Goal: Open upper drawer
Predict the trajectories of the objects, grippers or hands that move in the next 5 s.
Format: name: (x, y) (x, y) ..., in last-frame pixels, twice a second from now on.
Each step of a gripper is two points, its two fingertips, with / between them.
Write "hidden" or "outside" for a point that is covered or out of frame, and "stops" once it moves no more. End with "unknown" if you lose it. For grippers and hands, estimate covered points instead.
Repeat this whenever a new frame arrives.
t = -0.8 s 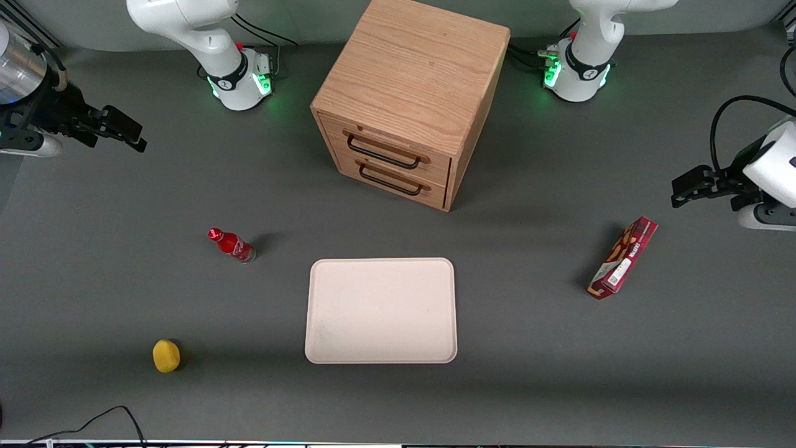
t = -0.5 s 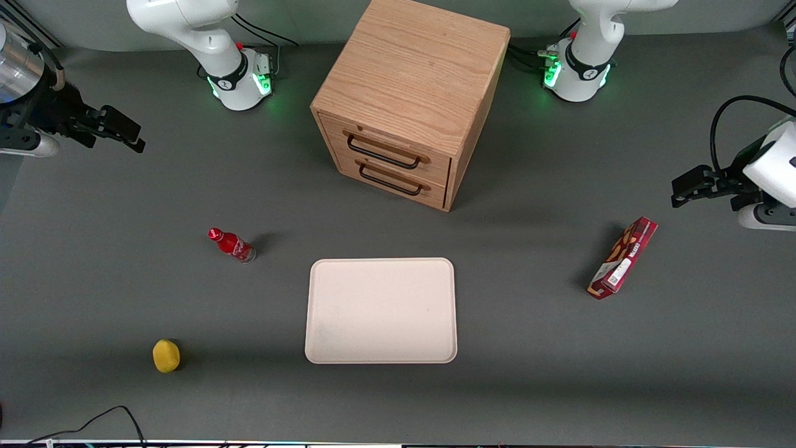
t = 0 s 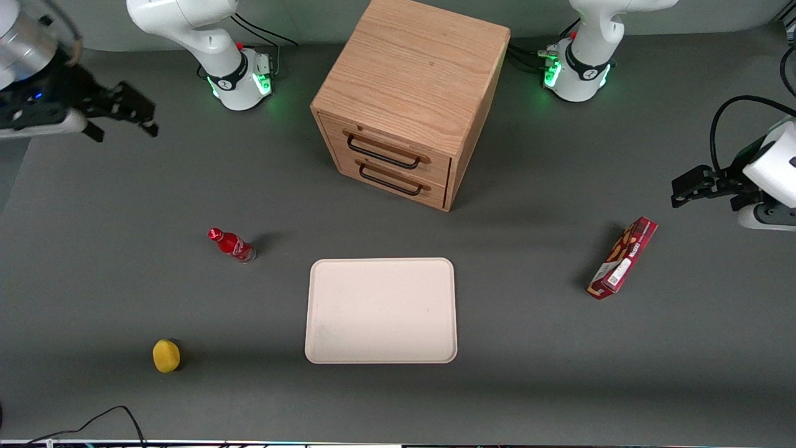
wooden upper drawer with black handle: (405, 96) (405, 96) (405, 96) (405, 96) (405, 96) (405, 96) (399, 110) (386, 139) (376, 163) (369, 180) (366, 188)
gripper: (108, 137)/(158, 132) (212, 146)/(257, 122) (303, 187)/(331, 152) (362, 193)/(382, 159) (368, 191)/(388, 158) (370, 190)/(389, 158) (364, 202)/(384, 169) (338, 239)/(360, 208) (326, 256)/(348, 224) (318, 275)/(341, 243) (299, 278)/(322, 243)

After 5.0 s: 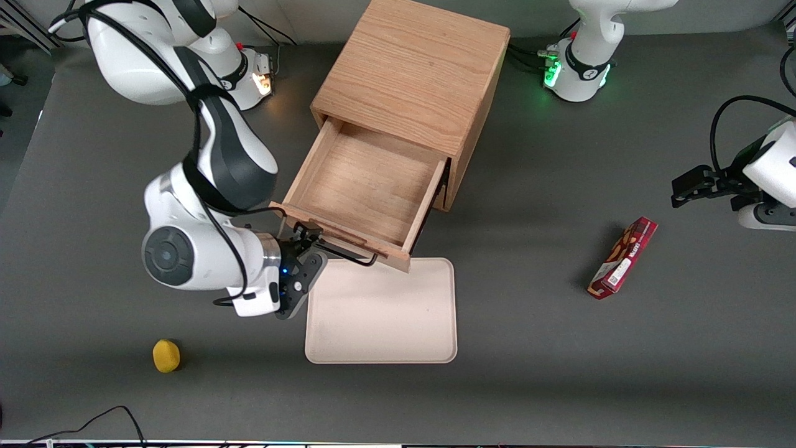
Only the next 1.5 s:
gripper: (299, 277)/(321, 242) (222, 223)/(265, 188) (107, 163)/(163, 147) (77, 159)/(124, 152)

